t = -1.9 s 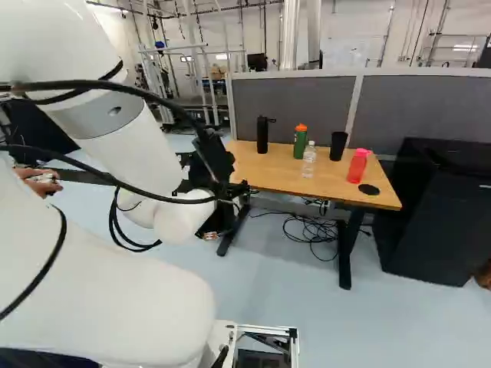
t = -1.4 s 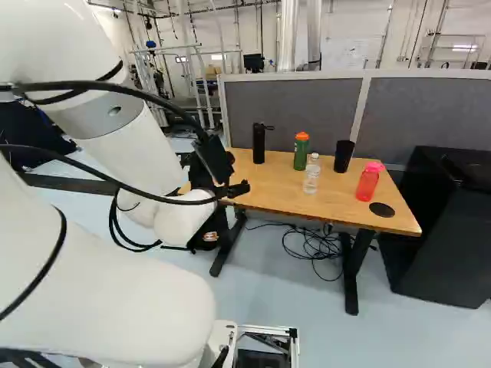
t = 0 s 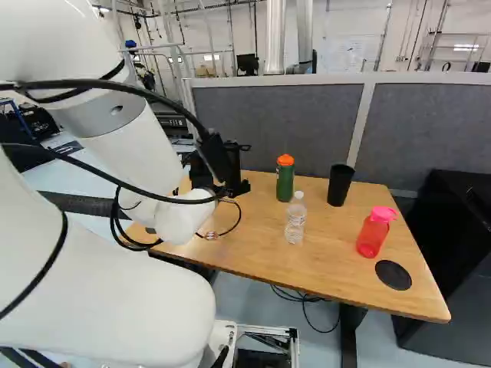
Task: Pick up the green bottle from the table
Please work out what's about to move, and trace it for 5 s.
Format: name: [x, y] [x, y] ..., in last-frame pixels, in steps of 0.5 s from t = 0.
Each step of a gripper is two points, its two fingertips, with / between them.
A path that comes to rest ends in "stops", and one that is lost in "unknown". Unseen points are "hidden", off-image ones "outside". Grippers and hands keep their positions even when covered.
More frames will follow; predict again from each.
green bottle with orange cap: [285, 178] [285, 178] [285, 178] [285, 178] [285, 178] [285, 178] [285, 178] [284, 178] [284, 176] [283, 172] [284, 164]
robot gripper: [249, 186]/[216, 179] [249, 186]/[218, 178] [252, 185]/[223, 176] [268, 186]/[242, 175] [272, 178]/[250, 169] [281, 180]/[261, 170] [285, 178]/[271, 168] [290, 172]/[278, 164] [294, 168]/[285, 163] [293, 166]/[285, 160] [294, 158]/[286, 154]

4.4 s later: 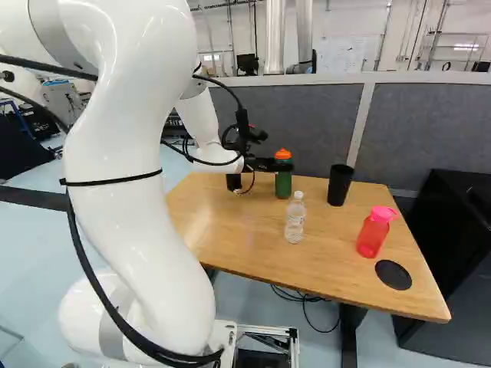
green bottle with orange cap: [283, 174] [283, 166] [286, 159] [288, 153] [288, 147] [288, 149] [288, 149] [286, 150] [281, 151] [272, 155] [259, 163]
robot gripper: [293, 167]/[285, 162] [294, 159]/[285, 155] [297, 154]/[288, 149] [299, 148]/[291, 143] [300, 143]/[292, 138] [301, 144]/[292, 140] [301, 144]/[292, 140] [298, 145]/[289, 140] [293, 146]/[283, 142] [284, 150]/[272, 145] [269, 158]/[255, 153]

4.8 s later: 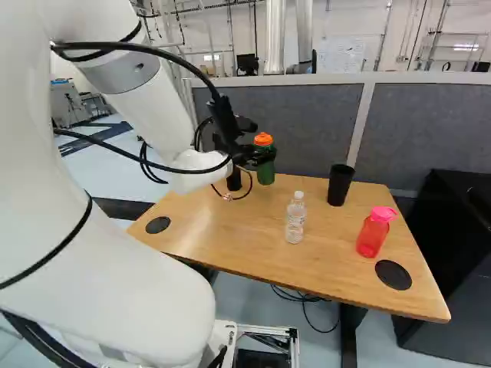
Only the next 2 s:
green bottle with orange cap: [265, 159] [249, 169] [238, 180] [230, 188] [227, 192]
robot gripper: [275, 154]/[262, 149] [259, 163]/[244, 159] [249, 175]/[231, 171] [242, 182]/[222, 178] [239, 185]/[219, 181]

